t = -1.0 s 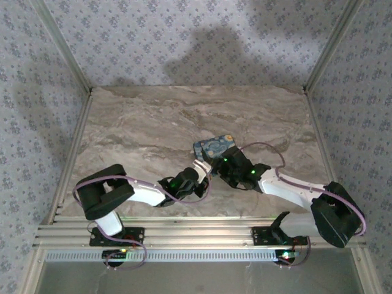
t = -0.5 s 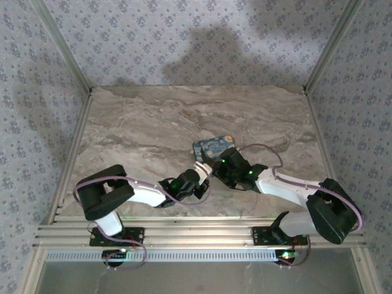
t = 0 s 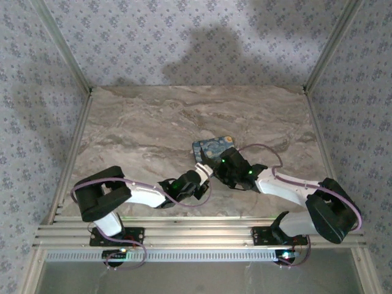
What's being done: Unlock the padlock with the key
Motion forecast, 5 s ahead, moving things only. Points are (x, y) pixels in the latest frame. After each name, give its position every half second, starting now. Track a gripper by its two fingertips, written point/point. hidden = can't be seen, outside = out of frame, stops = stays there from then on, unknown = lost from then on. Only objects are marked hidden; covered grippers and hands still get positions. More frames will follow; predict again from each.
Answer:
Starry Night tin box: (214, 156) (214, 156) (214, 156) (213, 156) (213, 156) (213, 156) (215, 154) (217, 152) (217, 150) (218, 148) (217, 146)
small blue padlock: hidden hidden hidden hidden (214, 167) (214, 168) (219, 167) (223, 165) (225, 163) (227, 160) hidden
robot's left gripper: (207, 179)/(207, 179) (207, 179)/(207, 179) (206, 180)/(206, 180) (209, 179)/(209, 179) (210, 180)/(210, 180) (211, 180)/(211, 180) (209, 178)/(213, 183) (199, 178)/(204, 182) (191, 176)/(197, 180) (183, 175)/(189, 179) (174, 174)/(181, 178)
robot's right gripper: (214, 173)/(216, 174) (212, 171)/(219, 177) (211, 173)/(217, 178) (211, 173)/(215, 177) (215, 174)/(215, 174) (217, 174)/(217, 174) (222, 176)/(222, 176) (225, 173)/(225, 173) (226, 169)/(226, 169) (229, 163)/(229, 163) (230, 159)/(230, 159)

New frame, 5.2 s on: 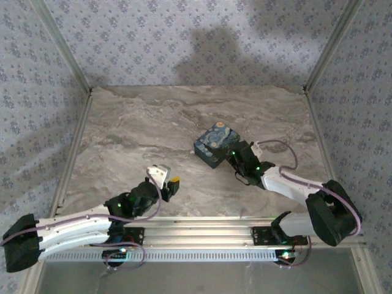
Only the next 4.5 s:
robot's left gripper: (168, 172)/(178, 177) (153, 158)/(175, 164) (128, 159)/(151, 158) (128, 168)/(151, 167) (130, 161)/(152, 161) (122, 150)/(144, 151) (109, 154)/(130, 152) (111, 144)/(132, 142) stops
robot's right gripper: (234, 157)/(234, 157) (234, 150)/(234, 150) (177, 161)/(177, 161) (167, 164)/(177, 164) (188, 138)/(205, 138) (259, 141)/(281, 148) (278, 146)/(299, 154) (274, 141)/(295, 148) (265, 140)/(286, 143) (265, 140)/(286, 143)

